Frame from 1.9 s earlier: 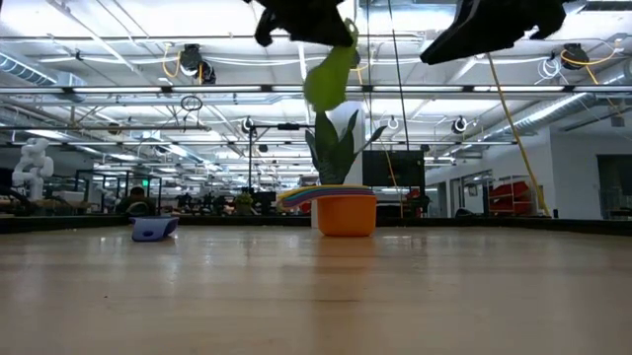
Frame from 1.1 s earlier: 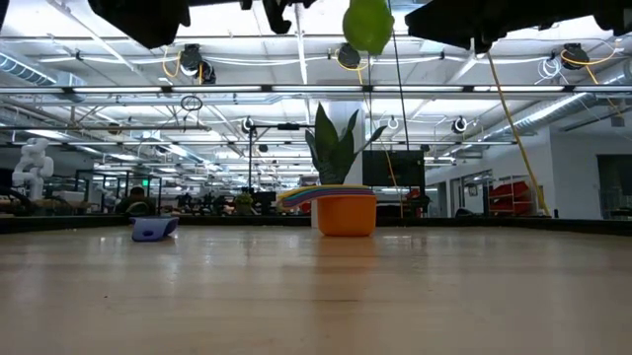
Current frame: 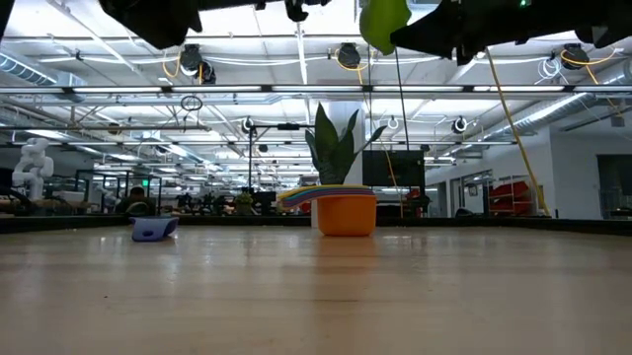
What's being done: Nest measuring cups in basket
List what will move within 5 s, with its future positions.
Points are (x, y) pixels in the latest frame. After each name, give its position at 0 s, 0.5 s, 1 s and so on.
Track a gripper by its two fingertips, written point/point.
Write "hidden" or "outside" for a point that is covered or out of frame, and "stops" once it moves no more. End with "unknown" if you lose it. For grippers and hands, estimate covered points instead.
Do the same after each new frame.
lime green measuring cup: (383, 18) (398, 33) (398, 40) (396, 48) (395, 54) (395, 59) (389, 67) (351, 94) (333, 131) (341, 163) (342, 170)
robot's left gripper: outside outside (336, 16)/outside (353, 32)/(365, 7) (367, 53)/(380, 31) (373, 41)/(378, 32) (366, 32)/(366, 31) (319, 55)/(320, 54) (317, 103)/(317, 102) (320, 143)/(320, 142) (321, 146)/(322, 144)
robot's right gripper: (395, 38)/(395, 39) (418, 47)/(418, 47) (420, 57)/(420, 57) (421, 63)/(421, 63) (421, 68)/(421, 68) (421, 69)/(421, 69) (424, 66)/(425, 65) (450, 77)/(451, 75) (457, 90)/(457, 88) stops

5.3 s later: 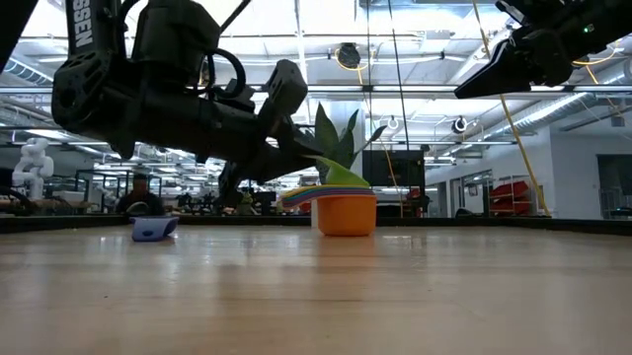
lime green measuring cup: (340, 176) (334, 191) stops
robot's left gripper: (317, 160)/(324, 150) (299, 161)/(316, 147) (305, 149)/(335, 139) (299, 186)/(343, 194) (305, 220)/(334, 224) (313, 223)/(328, 224) (306, 221)/(332, 223) (246, 194)/(273, 194) (170, 211)/(200, 215) (127, 215)/(157, 225) (103, 216)/(141, 223)

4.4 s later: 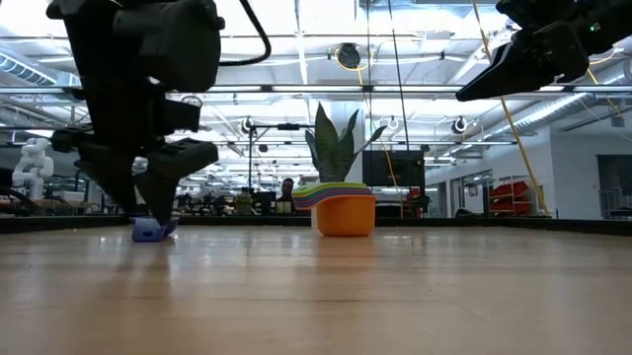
small purple measuring cup: (154, 229) (149, 229) (143, 228) (133, 227) (120, 228) (129, 224) (152, 215) (174, 206) (230, 173) (314, 125) (343, 129)
robot's left gripper: (135, 213)/(164, 223) (103, 215)/(139, 224) (132, 223)/(172, 225) (112, 220)/(152, 226) (99, 210)/(141, 217) (94, 244)/(136, 247) (111, 240)/(135, 243) (134, 229)/(156, 231) (214, 180)/(234, 178) (305, 130)/(322, 123) (333, 149)/(350, 141)

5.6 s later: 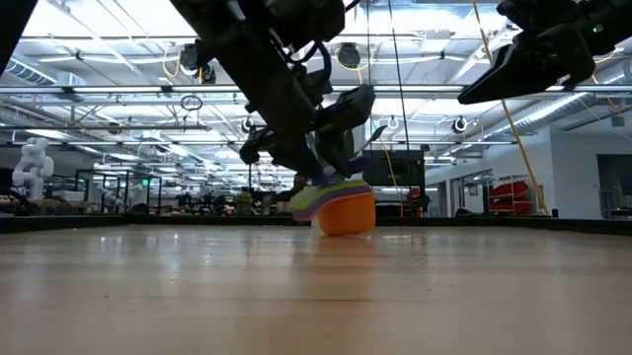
lime green measuring cup: (334, 192) (340, 194) (342, 194) (342, 194) (347, 191) (347, 191) (348, 191) (351, 192) (357, 191) stops
small purple measuring cup: (343, 170) (342, 175) (344, 191) (344, 191) (347, 187) (347, 187) (349, 187) (351, 187) (357, 187) stops
orange cup with nested colorful measuring cups: (342, 210) (350, 210) (352, 210) (352, 210) (355, 209) (356, 209) (357, 209) (359, 209) (362, 209) stops
robot's left gripper: (329, 182)/(348, 177) (327, 186)/(347, 181) (324, 188)/(348, 182) (324, 187)/(349, 182) (316, 181)/(353, 177) (320, 191)/(355, 188) (321, 204)/(348, 202) (323, 213)/(341, 213) (328, 211)/(349, 209) (327, 209)/(348, 208) (330, 211)/(345, 211)

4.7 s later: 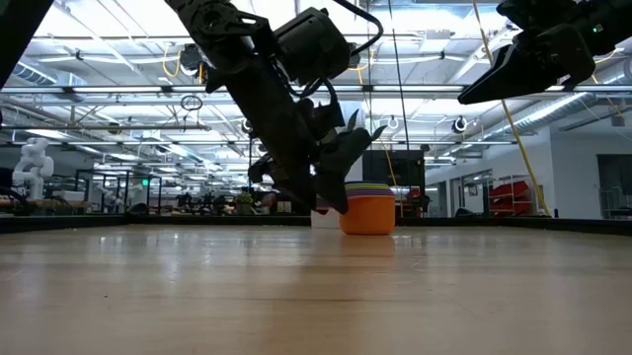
lime green measuring cup: (357, 191) (361, 190) (369, 183) (369, 176) (331, 177) (328, 183) (331, 184) (335, 184) stops
small purple measuring cup: (358, 187) (362, 185) (370, 177) (370, 169) (331, 170) (328, 177) (331, 178) (335, 178) stops
orange cup with nested colorful measuring cups: (363, 209) (367, 208) (375, 204) (375, 201) (338, 206) stops
robot's left gripper: (328, 212)/(346, 212) (330, 211)/(346, 211) (326, 190)/(337, 189) (310, 186)/(310, 184) (258, 204)/(247, 204) (261, 199)/(251, 207) (272, 182)/(274, 195) (291, 178)/(298, 187) (276, 184)/(283, 190) (282, 203)/(291, 213) (316, 196)/(326, 202)
robot's right gripper: (464, 98)/(461, 97) (464, 98)/(461, 97) (464, 97)/(461, 97) (464, 97)/(461, 97) (465, 98)/(462, 98) (449, 111)/(447, 112) (398, 171)/(397, 170) (391, 194)/(390, 193) (380, 208)/(380, 206) (378, 204)/(378, 203) (384, 211)/(382, 210)

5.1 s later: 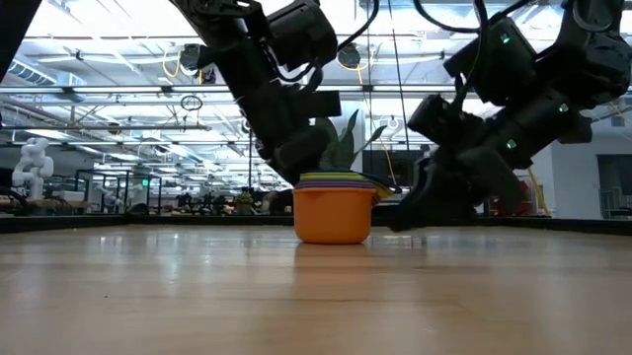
robot's left gripper: (313, 197)/(323, 204) (287, 198)/(296, 205) (287, 170)/(298, 174) (287, 170)/(298, 173) (287, 170)/(298, 174) (289, 169)/(300, 173) (293, 162)/(307, 161) (263, 128)/(282, 112) (234, 89)/(253, 50) (255, 106)/(266, 98) (271, 39)/(284, 24)
robot's right gripper: (392, 224)/(390, 222) (403, 218)/(400, 215) (388, 201)/(387, 200) (378, 193)/(378, 193) (381, 201)/(380, 201) (375, 200)/(374, 200) (393, 204)/(393, 204) (463, 207)/(461, 208) (527, 194)/(524, 196) (450, 197)/(448, 196) (431, 185)/(431, 185)

